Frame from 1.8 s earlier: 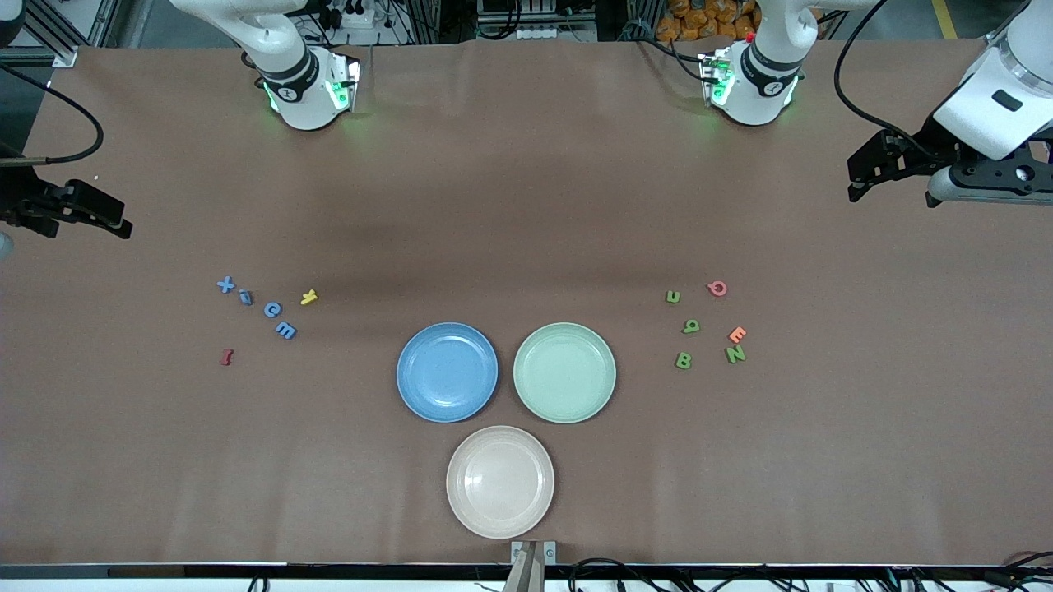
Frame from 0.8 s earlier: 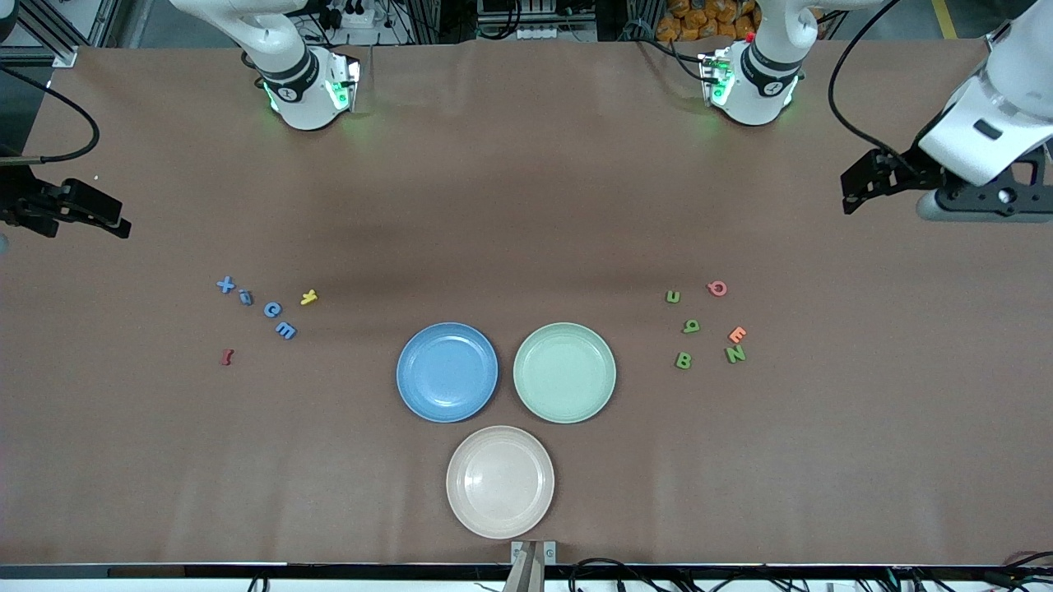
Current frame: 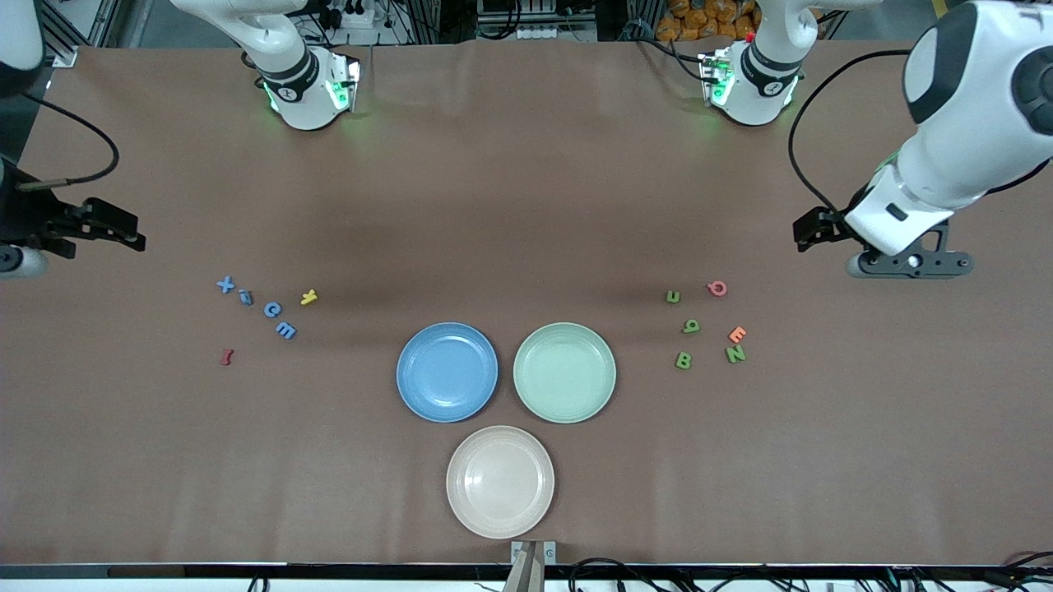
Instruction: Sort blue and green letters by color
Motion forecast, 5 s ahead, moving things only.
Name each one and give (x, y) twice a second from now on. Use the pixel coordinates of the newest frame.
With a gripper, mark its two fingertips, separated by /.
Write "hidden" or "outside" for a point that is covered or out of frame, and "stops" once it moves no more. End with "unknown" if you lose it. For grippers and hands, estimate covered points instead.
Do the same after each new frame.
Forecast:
robot's left gripper: (803, 247)/(864, 248) (768, 265)/(822, 261) (733, 289)/(782, 283) (714, 296)/(759, 289) (687, 316)/(728, 304) (679, 332)/(719, 319) (674, 336)/(712, 323) (673, 336)/(710, 322) (677, 336)/(699, 326) (679, 336)/(693, 330) (678, 354)/(692, 347)
robot's right gripper: (78, 251)/(142, 244) (133, 288)/(188, 273) (176, 296)/(225, 279) (190, 292)/(233, 272) (205, 301)/(247, 282) (218, 311)/(258, 291) (219, 312)/(256, 292) (236, 306)/(249, 299) (241, 304)/(245, 302) (240, 311)/(245, 308) (291, 328)/(296, 326)

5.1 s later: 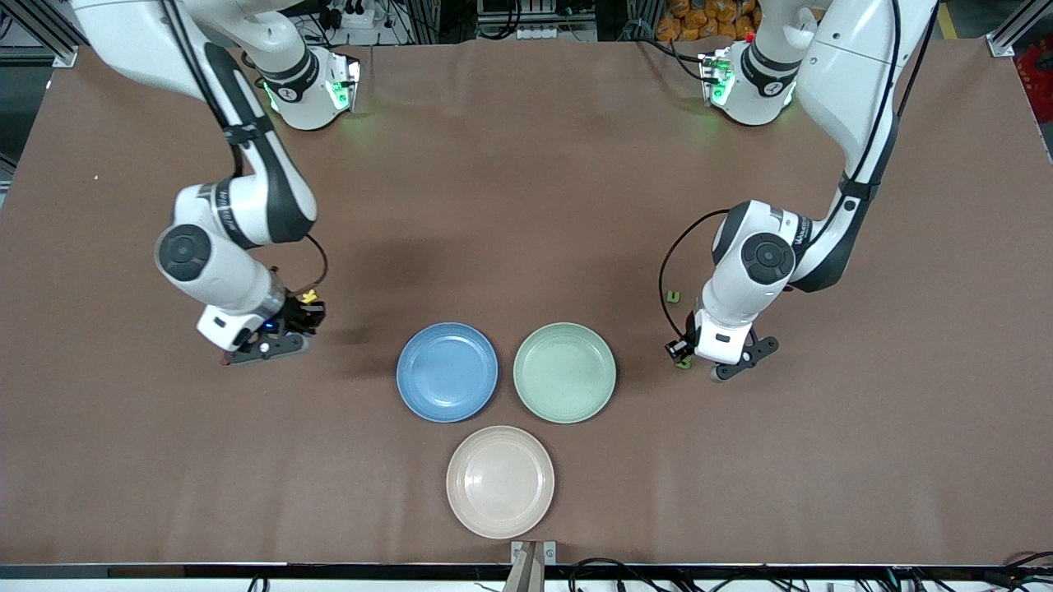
robot's left gripper: (677, 359)/(691, 351) (648, 371)/(660, 361) (598, 368)/(610, 358) (574, 370)/(588, 358) (589, 375)/(623, 352) (632, 349)/(674, 335) (649, 304)/(691, 301) (656, 296)/(697, 298) (660, 305)/(701, 308) (656, 297)/(697, 300) (656, 295)/(697, 298)
robot's right gripper: (308, 331)/(313, 330) (365, 352)/(370, 351) (429, 355)/(433, 353) (428, 363)/(447, 358) (365, 380)/(408, 361) (257, 380)/(302, 357) (219, 353)/(262, 329) (193, 322)/(231, 295) (185, 309)/(222, 283) (195, 302)/(231, 277) (202, 301)/(238, 277)

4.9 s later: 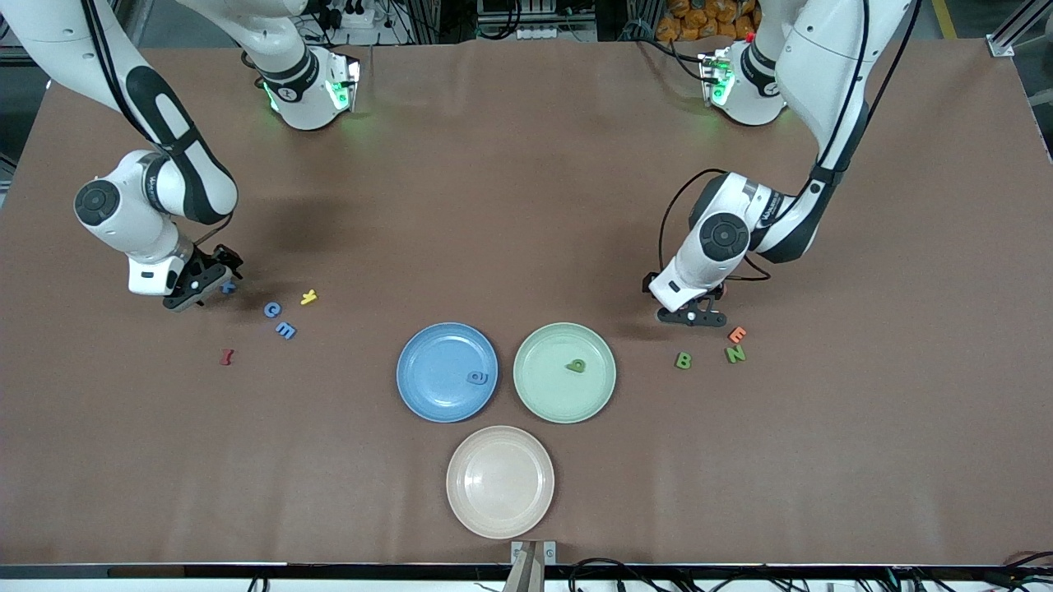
blue letter X: (225, 285) (226, 285) (230, 290) (235, 296) hidden hidden hidden hidden (427, 365) stops
green letter U: hidden hidden hidden hidden hidden (625, 360) (608, 372) (588, 389) stops
robot's left gripper: (655, 295)/(696, 298) (657, 296)/(699, 300) (661, 297)/(690, 300) (664, 298)/(676, 298) (658, 321)/(670, 319) (628, 359)/(639, 354) (594, 373)/(605, 367) (593, 382)/(616, 370) (628, 393)/(664, 373) (662, 376)/(704, 366) (661, 363)/(705, 363)
robot's right gripper: (202, 301)/(237, 277) (211, 298)/(237, 279) (216, 295)/(228, 287) (231, 300)/(242, 293) (242, 315)/(254, 308) (287, 329)/(300, 323) (355, 342)/(368, 339) (408, 357)/(422, 355) (408, 364)/(437, 359) (370, 384)/(412, 364) (310, 387)/(346, 358)

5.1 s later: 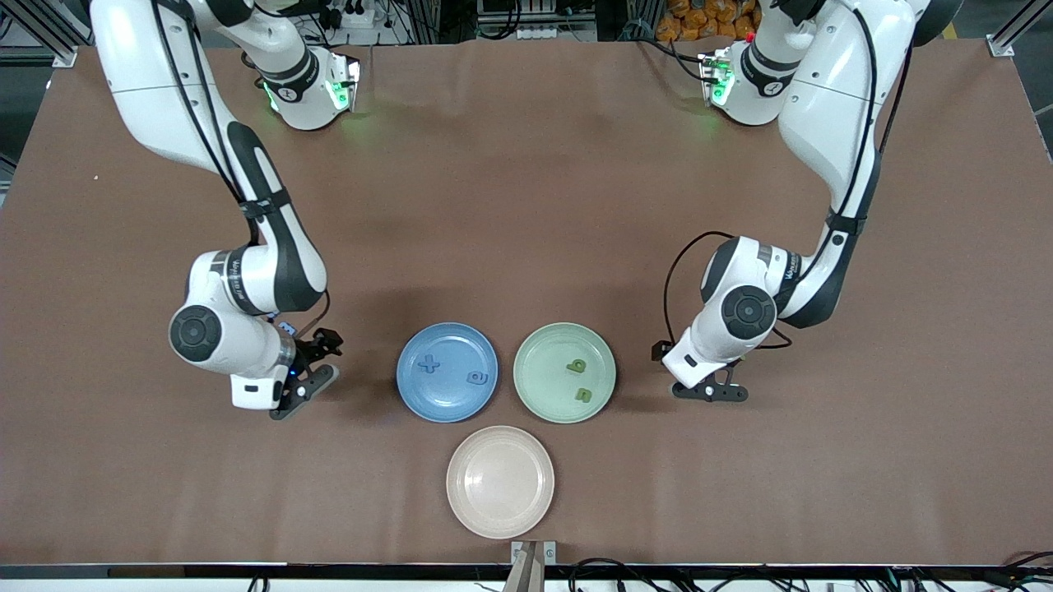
green letter B: hidden hidden hidden hidden hidden hidden hidden (630, 377) (605, 380) (591, 381) (591, 381)
robot's left gripper: (664, 361)/(708, 364) (663, 351)/(706, 361) (671, 348)/(713, 359) (667, 352)/(708, 363) (671, 357)/(697, 363) (674, 360)/(686, 362) (659, 371)/(672, 371) (624, 374)/(636, 371) (600, 379)/(611, 374) (591, 386)/(623, 371) (627, 392)/(665, 376)
robot's right gripper: (300, 381)/(335, 351) (278, 356)/(311, 325) (254, 348)/(286, 318) (255, 349)/(287, 319) (258, 347)/(290, 318) (267, 346)/(294, 320) (274, 344)/(289, 330) (278, 342)/(287, 334) (295, 346)/(306, 338) (342, 353)/(353, 347) (396, 363)/(408, 359)

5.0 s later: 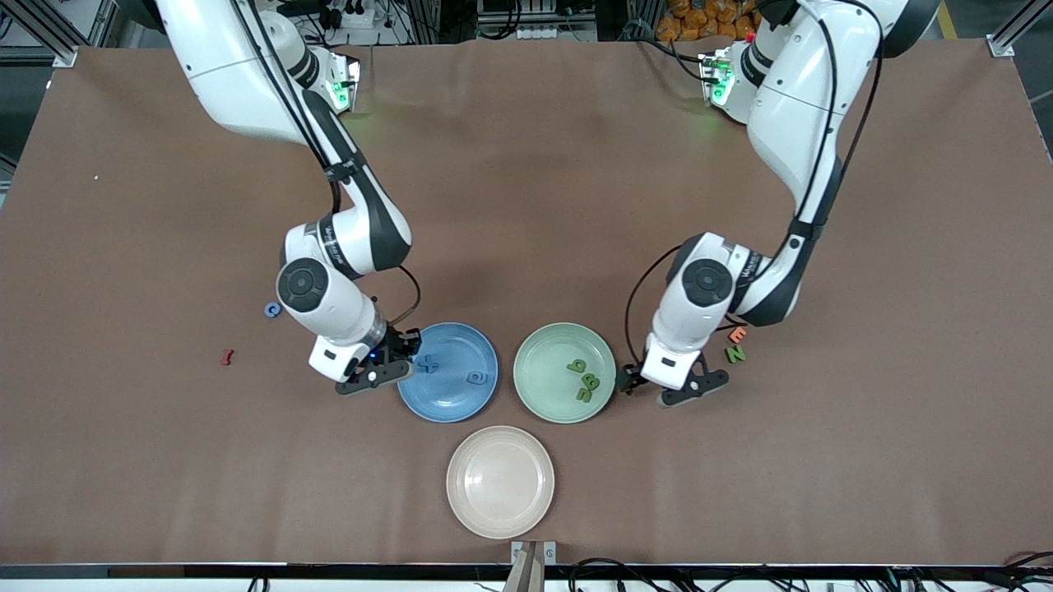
robot's left gripper: (630, 391)/(669, 376) (685, 372)/(724, 358) (708, 356)/(747, 342) (719, 357)/(758, 344) (721, 356)/(761, 345) (721, 357)/(755, 347) (732, 361)/(746, 357) (731, 371)/(745, 366) (712, 385)/(725, 379) (673, 388)/(685, 379) (608, 371)/(620, 362)
robot's right gripper: (398, 364)/(410, 360) (411, 372)/(435, 366) (384, 375)/(426, 362) (286, 375)/(330, 362) (221, 357)/(267, 350) (211, 333)/(255, 329) (226, 322)/(269, 317) (246, 316)/(288, 311) (245, 314)/(287, 310) stops

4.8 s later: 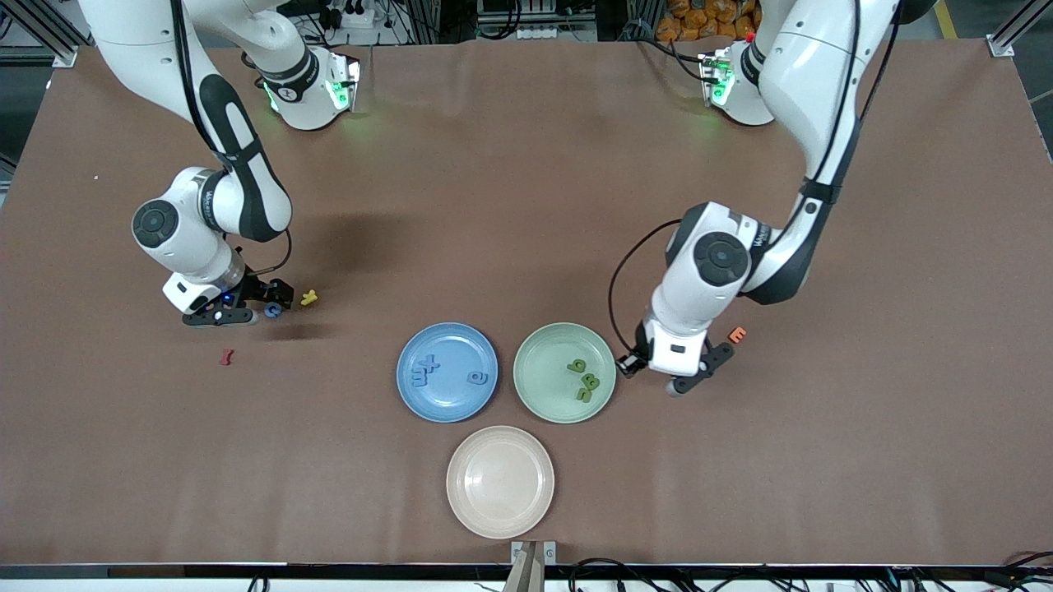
round blue letter G: (273, 309) (273, 309) (273, 309) (273, 309) (273, 309) (273, 309) (274, 318) (285, 329) (340, 347) (420, 359) (450, 357)
robot's left gripper: (629, 375)/(641, 366) (571, 368)/(584, 359) (579, 383)/(612, 359) (698, 394)/(736, 368) (755, 378)/(795, 351) (762, 337)/(803, 310) (778, 285)/(818, 259) (782, 265)/(821, 240) (789, 273)/(831, 251) (796, 270)/(843, 254) (787, 266)/(835, 252)
robot's right gripper: (246, 307)/(287, 305) (247, 305)/(289, 303) (246, 305)/(287, 303) (254, 305)/(294, 304) (250, 306)/(286, 304) (264, 310)/(283, 309) (266, 312)/(281, 311) (275, 329)/(291, 327) (336, 346)/(352, 346) (417, 357)/(434, 358) (434, 351)/(459, 352)

